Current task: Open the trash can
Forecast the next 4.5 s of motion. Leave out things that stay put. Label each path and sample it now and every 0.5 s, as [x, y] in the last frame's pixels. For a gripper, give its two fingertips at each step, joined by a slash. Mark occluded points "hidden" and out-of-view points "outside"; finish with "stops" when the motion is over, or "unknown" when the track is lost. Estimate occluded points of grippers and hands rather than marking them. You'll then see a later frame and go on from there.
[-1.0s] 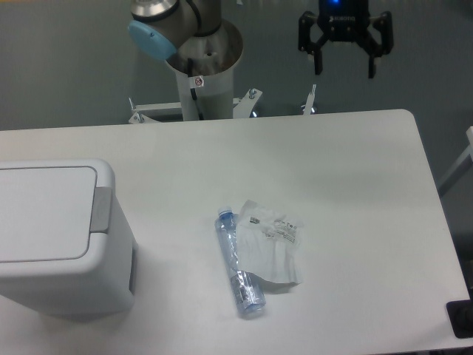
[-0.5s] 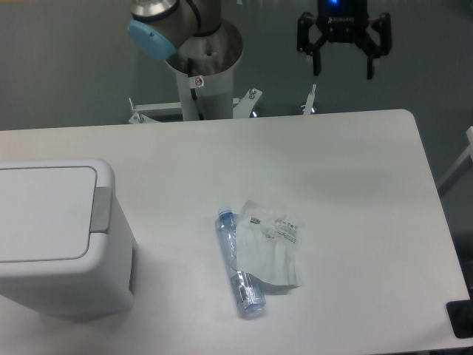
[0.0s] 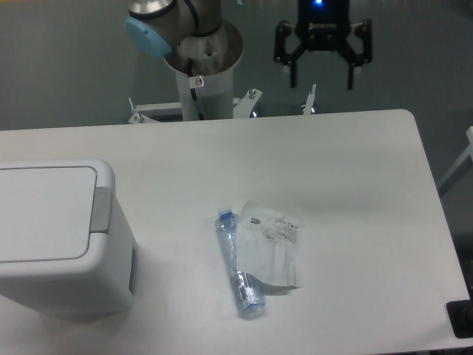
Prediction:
gripper: [352, 84]/[299, 83] [287, 136]/[230, 134] [217, 185]/[158, 181] [175, 204]/[116, 200] [165, 208]/[106, 203] [165, 212]/[107, 206] [166, 215]/[109, 210] [167, 216]/[110, 211] [167, 216]/[110, 211] [168, 210]/[107, 204]

